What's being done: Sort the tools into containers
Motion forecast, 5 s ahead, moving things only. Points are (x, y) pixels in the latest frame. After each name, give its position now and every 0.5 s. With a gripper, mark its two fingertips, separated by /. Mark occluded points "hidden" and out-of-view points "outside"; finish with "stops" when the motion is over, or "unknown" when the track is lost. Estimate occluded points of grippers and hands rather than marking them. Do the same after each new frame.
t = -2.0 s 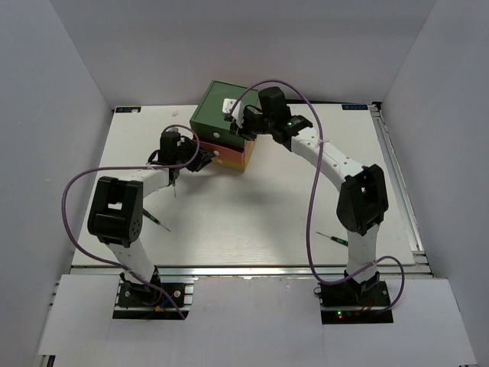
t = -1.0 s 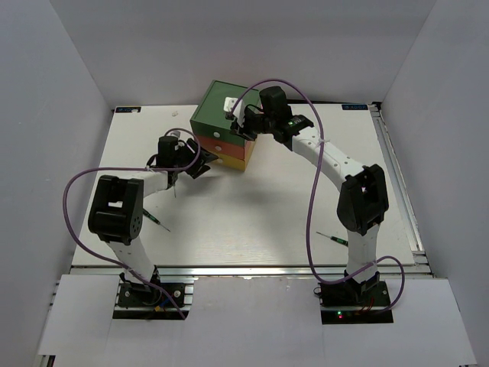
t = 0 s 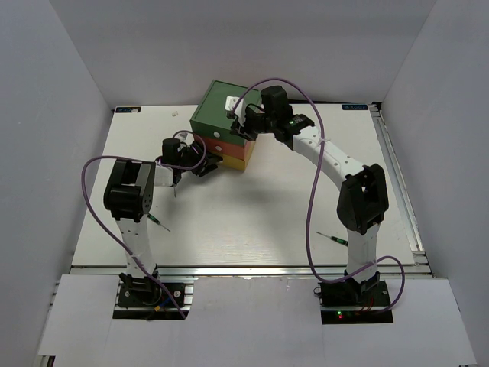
yellow drawer: (228, 144) (228, 144) (225, 150) (219, 165) stops
green and black screwdriver: (339, 241) (339, 241) (339, 241) (339, 241) (339, 241) (339, 241) (339, 241) (340, 240) (343, 237) (318, 219) (247, 177)
robot's left gripper: (217, 165)/(222, 159) (220, 163)/(222, 158) (218, 167)/(220, 164) (212, 185)/(214, 181) (207, 180)/(214, 169) (188, 175)/(200, 167) (173, 197)/(189, 187) (172, 201)/(188, 191) (170, 202)/(186, 191) (168, 205)/(184, 193) (162, 206)/(177, 192)
robot's right gripper: (231, 132)/(232, 128) (232, 132)/(233, 127) (232, 132)/(233, 128) (232, 135)/(234, 125) (233, 136)/(239, 117) (257, 148)/(261, 122) (321, 230)/(322, 211) (334, 242)/(337, 227) (336, 233)/(337, 230) (317, 209)/(318, 208) (234, 172)/(234, 170)

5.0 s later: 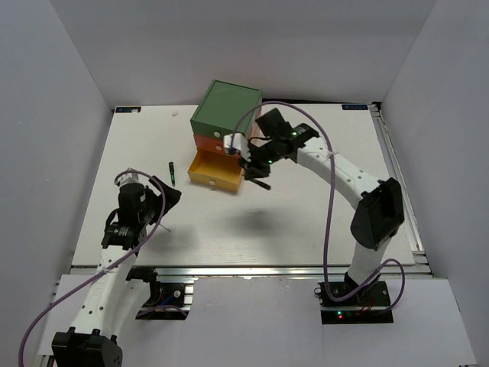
green and black screwdriver: (250, 179) (212, 152) (218, 159) hidden hidden hidden hidden hidden hidden hidden hidden
green and black screwdriver: (155, 219) (155, 219) (155, 219) (155, 219) (155, 219) (155, 219) (159, 214) (179, 192) (208, 174) (221, 171) (228, 167)
robot's left gripper: (163, 206)/(178, 192) (156, 213)/(172, 197) (152, 219)/(166, 201) (149, 223)/(161, 204) (146, 228)/(159, 211) (152, 223)/(159, 214) (155, 217)/(157, 215) (184, 189)/(186, 187) (214, 171)/(215, 169) (215, 168)/(219, 162) (211, 164)/(220, 155)
robot's right gripper: (245, 177)/(245, 176) (206, 149)/(206, 148) (213, 160)/(215, 155) (213, 173)/(215, 160) (238, 156)/(241, 141) (264, 157)/(269, 143) (282, 157)/(288, 144) (289, 165)/(295, 153) (291, 177)/(298, 166) stops

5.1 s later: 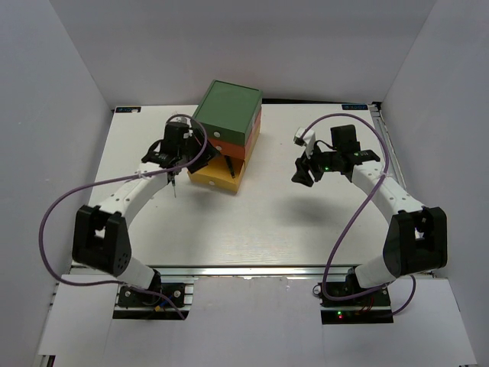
green and black screwdriver: (173, 179) (173, 179) (173, 179) (173, 179) (173, 179) (173, 179) (173, 179) (175, 182) (187, 180) (204, 174) (221, 169)
robot's left gripper: (207, 162)/(220, 153) (182, 173)/(199, 165) (175, 176)/(193, 169) (175, 171)/(192, 166) (169, 169)/(182, 163) (165, 176)/(177, 171) (166, 173)/(175, 171) (170, 175)/(173, 174) (184, 170)/(186, 168) (209, 164)/(211, 162) (211, 162)/(214, 155)
robot's right gripper: (292, 179)/(299, 168) (291, 177)/(297, 166) (291, 177)/(297, 166) (291, 177)/(297, 167) (290, 179)/(296, 168) (290, 179)/(296, 168) (290, 179)/(296, 169) (290, 179)/(296, 169) (290, 179)/(296, 169) (290, 175)/(296, 164) (289, 168)/(295, 158)

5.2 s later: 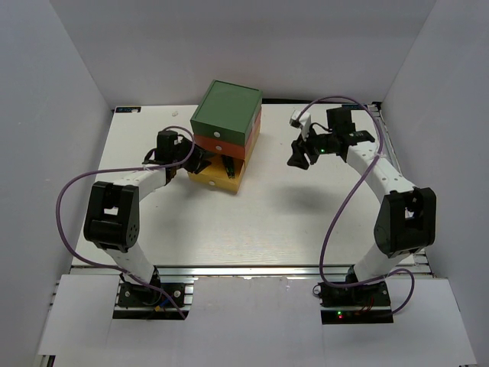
yellow drawer: (219, 166) (219, 166) (219, 166) (219, 166) (219, 166) (221, 161) (227, 146) (231, 142) stops
green and black screwdriver: (231, 166) (230, 166) (224, 168) (219, 170) (216, 172) (215, 170) hidden hidden hidden hidden hidden
green and black screwdriver: (227, 167) (224, 167) (218, 169) (213, 171) (209, 174) (211, 169) hidden hidden hidden hidden hidden
robot's left gripper: (211, 162)/(214, 154) (200, 154)/(205, 148) (193, 192)/(197, 186) (197, 203)/(201, 197) (200, 197)/(204, 192) (204, 182)/(208, 178) (210, 164)/(213, 160) (210, 166)/(214, 158) (190, 154)/(201, 145) (181, 150)/(198, 152) (176, 160)/(194, 165)
robot's right gripper: (288, 163)/(293, 152) (266, 145)/(269, 129) (238, 127)/(240, 110) (231, 127)/(235, 111) (221, 133)/(225, 122) (224, 128)/(225, 127) (224, 129)/(225, 128) (225, 132)/(228, 125) (257, 123)/(269, 99) (296, 137)/(315, 121) (309, 151)/(332, 141)

